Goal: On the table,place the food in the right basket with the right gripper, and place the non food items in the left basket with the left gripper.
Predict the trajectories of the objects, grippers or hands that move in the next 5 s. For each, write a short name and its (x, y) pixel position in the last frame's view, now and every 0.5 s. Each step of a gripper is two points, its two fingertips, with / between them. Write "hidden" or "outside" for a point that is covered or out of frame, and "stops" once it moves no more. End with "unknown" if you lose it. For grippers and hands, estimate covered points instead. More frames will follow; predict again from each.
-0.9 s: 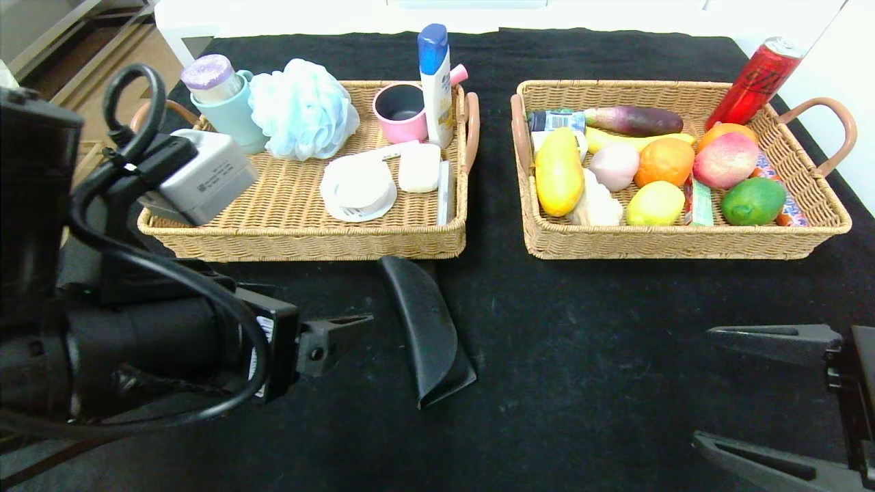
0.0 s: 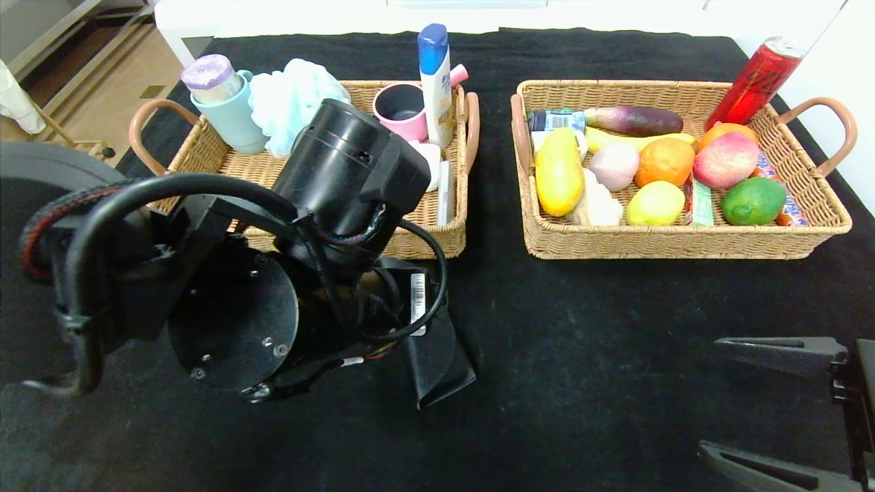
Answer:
black leather glasses case: (428, 331) (428, 331) (428, 331) (428, 331) (425, 331) (420, 330) (416, 329) (404, 327) (377, 314) (334, 246) (318, 168)
robot's left gripper: (345, 298)/(435, 297) (366, 310)/(450, 299) (378, 313)/(459, 302) (381, 317)/(460, 307) (391, 319)/(451, 313) (408, 319)/(437, 316) (408, 319)/(436, 317) (403, 315)/(431, 313) (380, 310)/(410, 308) (334, 249)/(365, 249) (313, 159)/(341, 155)

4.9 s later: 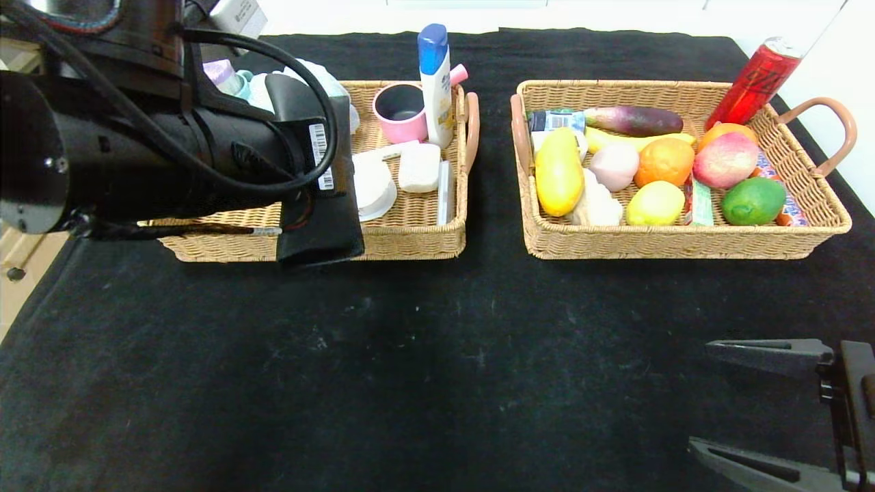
black leather glasses case: (314, 174) (326, 151) (337, 129) (348, 128) (358, 141) (368, 152) stops
robot's left gripper: (316, 175)/(345, 172) (321, 130)/(347, 127) (333, 109)/(357, 106) (342, 120)/(365, 119) (336, 124)/(375, 122) (325, 128)/(384, 125) (309, 153)/(378, 153) (261, 196)/(345, 210) (166, 255)/(257, 296) (4, 314)/(94, 370) outside
robot's right gripper: (697, 440)/(714, 350) (698, 441)/(716, 349) (702, 442)/(719, 349) (705, 442)/(721, 348) (705, 442)/(721, 348) (706, 441)/(722, 347) (706, 438)/(723, 345) (711, 419)/(730, 331) (777, 418)/(794, 332) outside outside

